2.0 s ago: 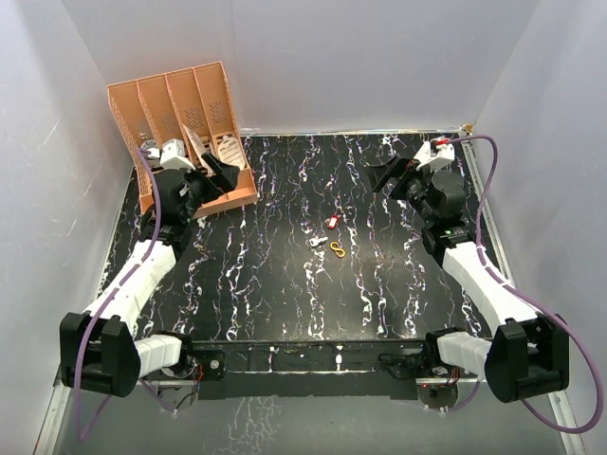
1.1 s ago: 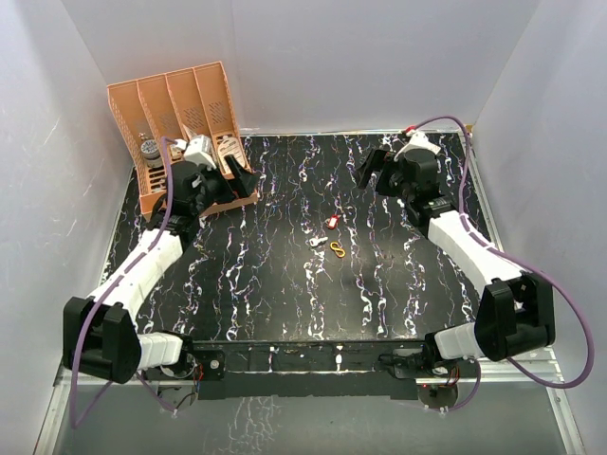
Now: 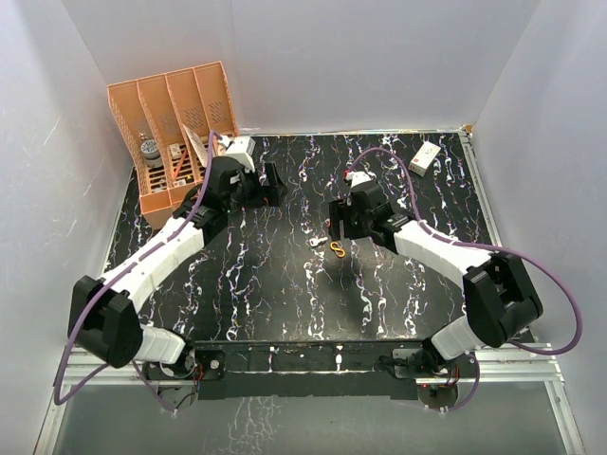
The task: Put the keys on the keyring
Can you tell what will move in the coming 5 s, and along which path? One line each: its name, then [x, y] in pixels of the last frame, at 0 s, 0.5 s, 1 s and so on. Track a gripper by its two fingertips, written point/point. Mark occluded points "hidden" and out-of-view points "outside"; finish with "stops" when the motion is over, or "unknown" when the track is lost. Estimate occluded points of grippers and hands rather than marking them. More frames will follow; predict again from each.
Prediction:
robot's left gripper: [258, 189]/[288, 189] [269, 212]/[296, 214] stops
robot's right gripper: [330, 231]/[353, 227] [333, 236]/[351, 233] [334, 248]/[351, 244] [333, 252]/[347, 248] [334, 251]/[347, 246] [333, 249]/[345, 244] [333, 247]/[344, 243] [332, 245]/[342, 242] [333, 245]/[343, 241] stops

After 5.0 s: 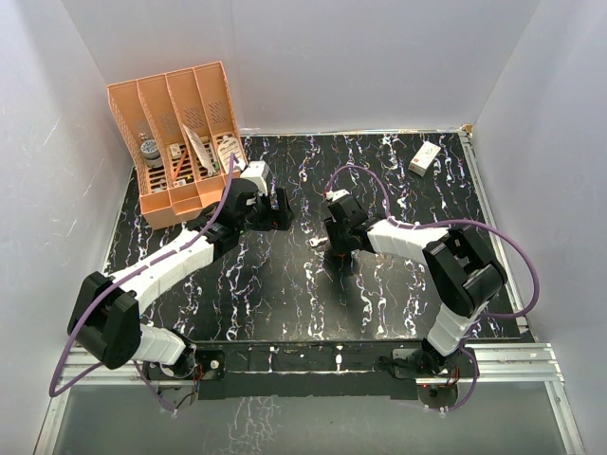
orange S-shaped carabiner keyring: [338, 249] [338, 249] [339, 250] hidden hidden hidden [363, 207] stops
robot's left gripper: [265, 213]/[293, 214] [265, 213]/[293, 214] [265, 213]/[293, 214] [265, 213]/[293, 215] [267, 217]/[294, 219] [270, 215]/[296, 216] [274, 229]/[305, 231] [292, 234]/[315, 238] [296, 240]/[312, 243] stops
robot's right gripper: [336, 248]/[346, 245] [339, 247]/[342, 247] [339, 247]/[342, 246] [344, 234]/[347, 233] [353, 216]/[356, 216] [358, 205]/[361, 205] stops

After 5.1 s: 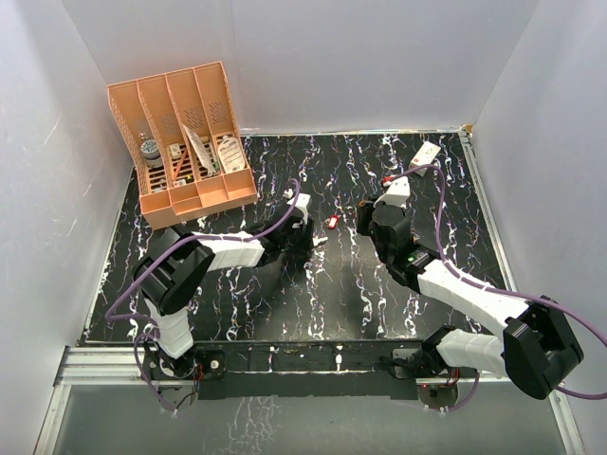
orange S-shaped carabiner keyring: [363, 206] [363, 206] [363, 206] [361, 208] [358, 212] [352, 214] [346, 215] stops
key with black and white tag: [318, 242] [318, 242] [318, 242] [317, 241] [315, 240] [317, 236] [326, 231] [332, 229] stops
robot's left gripper: [301, 242]/[312, 244] [303, 242]/[311, 244] [304, 241]/[311, 243] [308, 242]/[310, 242] [309, 235]/[310, 236] [316, 230]/[317, 230] [327, 223]/[328, 224] [334, 220]/[335, 221] stops
robot's right gripper: [360, 207]/[363, 208] [360, 207]/[363, 208] [360, 207]/[363, 208] [360, 207]/[363, 208] [355, 214]/[358, 214] [349, 217]/[352, 217] [344, 220]/[347, 220] stops

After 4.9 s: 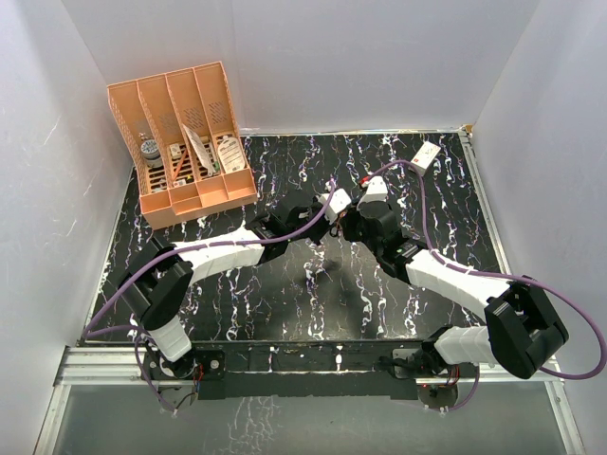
orange S-shaped carabiner keyring: [342, 215] [343, 215] hidden hidden [352, 209] [361, 207] [372, 206] stops
key with black and white tag: [334, 230] [334, 231] [334, 232] [336, 233] [344, 227] [352, 226] [363, 224] stops
robot's left gripper: [335, 222]/[336, 224] [334, 224]/[335, 226] [335, 226]/[336, 227] [338, 228]/[339, 229] [333, 225]/[340, 236] [319, 210]/[332, 222] [318, 223]/[331, 231] [321, 211]/[334, 216] [318, 224]/[330, 226] stops
robot's right gripper: [342, 219]/[344, 219] [342, 219]/[344, 219] [342, 221]/[345, 220] [342, 220]/[345, 220] [348, 212]/[351, 212] [357, 210]/[360, 210] [369, 208]/[371, 208] stops

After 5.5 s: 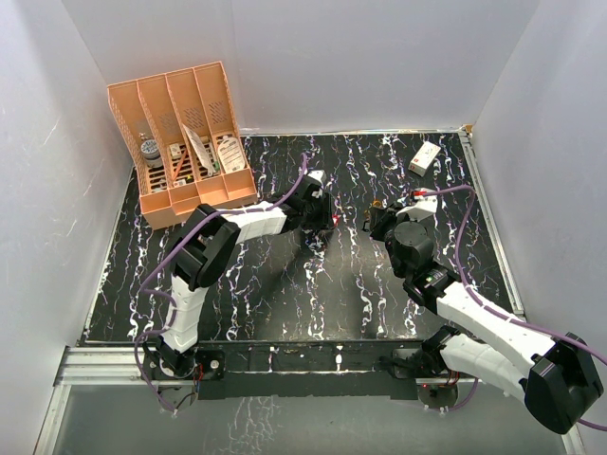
orange S-shaped carabiner keyring: [377, 206] [378, 206] [378, 206] [378, 206] [370, 209] [364, 209] [361, 208] [362, 203] [360, 200] stops
key with black and white tag: [366, 224] [368, 224] [369, 224] [369, 224] [364, 227] [359, 227] [356, 227] [356, 223] [354, 219] stops
key with red tag: [332, 222] [333, 222] [334, 222] [335, 228] [329, 216] [332, 212] [336, 211] [336, 211] [339, 208] stops
robot's left gripper: [322, 224]/[332, 225] [324, 223]/[332, 223] [327, 223]/[328, 223] [325, 223]/[327, 223] [322, 213]/[323, 213] [326, 199]/[327, 200] [334, 200]/[335, 200] [335, 201]/[336, 201] [336, 200]/[338, 200] stops
robot's right gripper: [373, 207]/[375, 208] [374, 207]/[376, 207] [374, 207]/[376, 207] [374, 207]/[377, 207] [366, 212]/[369, 212] [358, 210]/[361, 210] [358, 209]/[361, 210] [359, 206]/[361, 206] [357, 201]/[359, 201] stops

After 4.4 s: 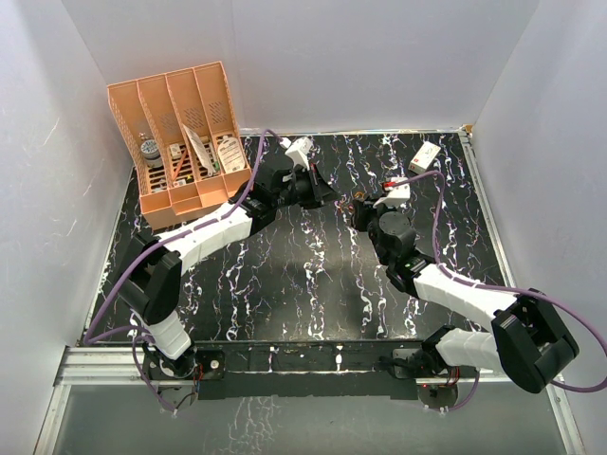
orange S-shaped carabiner keyring: [358, 199] [357, 199] [357, 199] [357, 199] [357, 199] [357, 198] [357, 197] [358, 196] [357, 196] [350, 195] [339, 195]
key with black and white tag: [353, 219] [351, 219] [351, 219] [350, 219] [350, 219] [350, 218] [351, 217] [352, 217] [351, 217] [345, 214] [337, 215]
robot's left gripper: [339, 196]/[341, 196] [341, 199]/[342, 199] [342, 199]/[344, 199] [343, 202]/[344, 202] [343, 203]/[345, 203] [336, 207]/[348, 205] [309, 195]/[326, 190] [308, 197]/[325, 192] [308, 197]/[325, 192] [310, 194]/[327, 190] [311, 187]/[324, 185]
robot's right gripper: [355, 199]/[358, 199] [354, 200]/[357, 200] [354, 200]/[357, 200] [353, 200]/[356, 200] [353, 200]/[355, 200] [354, 198]/[357, 198] [355, 197]/[357, 196] [355, 197]/[357, 197] [354, 197]/[357, 197] [350, 196]/[352, 195] [335, 197]/[338, 196]

